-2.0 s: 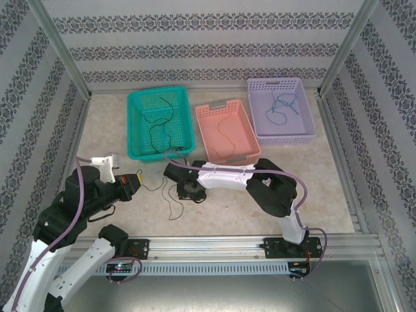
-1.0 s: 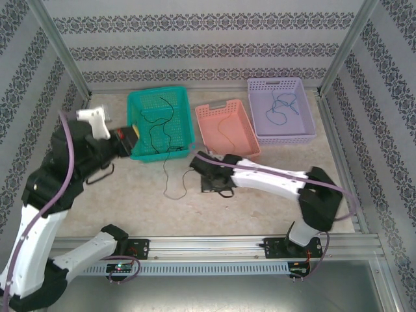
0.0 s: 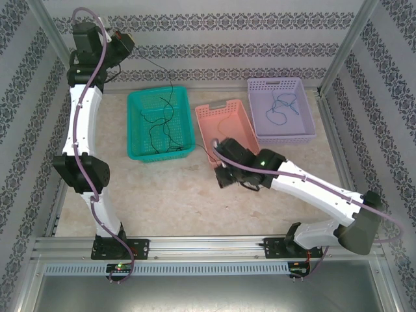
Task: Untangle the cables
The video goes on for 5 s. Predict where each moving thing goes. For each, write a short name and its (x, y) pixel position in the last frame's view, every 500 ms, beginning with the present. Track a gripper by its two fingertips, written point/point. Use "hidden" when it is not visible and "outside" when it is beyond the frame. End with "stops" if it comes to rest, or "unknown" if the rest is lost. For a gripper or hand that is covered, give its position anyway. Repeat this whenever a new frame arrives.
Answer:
black cable: (174, 114) (158, 116) (157, 121) (156, 127) (156, 131) stops
blue cable: hidden (251, 177) (251, 177) (251, 177) (251, 177) (251, 177) (251, 177) (251, 177) (251, 177) (252, 179) (243, 185)
robot's left gripper: (130, 40)/(130, 40) (141, 61)/(141, 61) (146, 89)/(146, 89) (143, 105)/(154, 98) (169, 109)/(180, 103) (210, 179)/(222, 176) (225, 191)/(238, 186) (233, 185)/(242, 179) (233, 187)/(238, 184) (224, 192)/(224, 192) (202, 201)/(202, 201)
robot's right gripper: (221, 173)/(222, 173) (176, 141)/(176, 141) (176, 146)/(176, 146) (185, 131)/(195, 130) (253, 150)/(261, 154) (263, 171)/(271, 175) (267, 166)/(275, 171) (268, 168)/(275, 172) (270, 167)/(276, 173) (269, 172)/(276, 176) (262, 187)/(268, 190)

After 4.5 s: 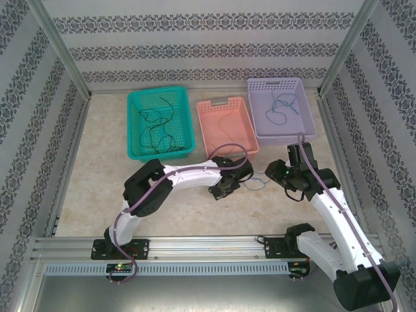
blue cable: (252, 179) (243, 185) (233, 190) (221, 195) (214, 196) (211, 196) (207, 195) (206, 195) (200, 185) (198, 174) (201, 163)
robot's left gripper: (224, 191)/(224, 191) (202, 201)/(202, 201) (201, 190)/(201, 190) (198, 180)/(198, 180) (197, 180)/(198, 180) (194, 180)/(195, 180) (189, 182)/(189, 182) (189, 182)/(189, 182) (189, 182)/(189, 182) (174, 184)/(174, 184) (169, 176)/(169, 176)
robot's right gripper: (269, 171)/(276, 176) (262, 187)/(268, 190) (245, 186)/(251, 187) (229, 172)/(237, 172) (220, 177)/(226, 178) (218, 197)/(224, 201) (208, 209)/(213, 213) (208, 212)/(212, 216) (211, 214)/(211, 214) (217, 171)/(217, 171) (228, 174)/(229, 175)

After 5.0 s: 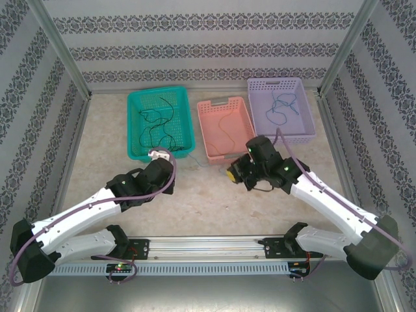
blue cable: (201, 163) (208, 172) (215, 180) (222, 189) (231, 168) (239, 146) (248, 120) (254, 110) (259, 98) (269, 85) (271, 97)
robot's left gripper: (169, 176)/(169, 176) (185, 195)/(185, 195) (188, 194)/(188, 194) (188, 194)/(188, 194) (190, 194)/(190, 194) (208, 197)/(208, 197) (232, 205)/(232, 205) (241, 198)/(241, 198) (246, 192)/(254, 200) (226, 182)/(243, 195) (201, 175)/(220, 184)
robot's right gripper: (228, 174)/(228, 174) (239, 204)/(239, 204) (238, 203)/(238, 204) (237, 202)/(237, 203) (235, 176)/(235, 176) (246, 103)/(246, 103) (253, 31)/(252, 31) (263, 12)/(263, 13) (270, 24)/(270, 24) outside (298, 1)/(298, 1)

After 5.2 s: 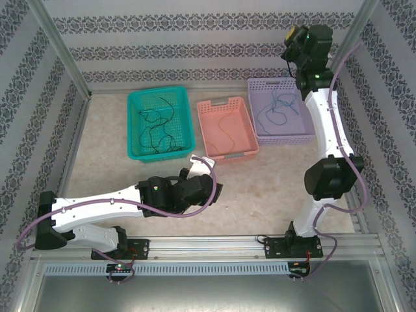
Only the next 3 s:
blue cable: (270, 106) (268, 114) stops
robot's left gripper: (197, 174)/(216, 183) (194, 173)/(214, 182) (185, 170)/(206, 177) (159, 160)/(185, 160) (110, 158)/(136, 147) (99, 177)/(125, 173) (110, 161)/(133, 156)
robot's right gripper: (294, 31)/(293, 31) (284, 72)/(284, 72) (269, 92)/(266, 99) (279, 74)/(275, 92) (284, 92)/(303, 107) (282, 163)/(306, 167) (278, 150)/(301, 154)

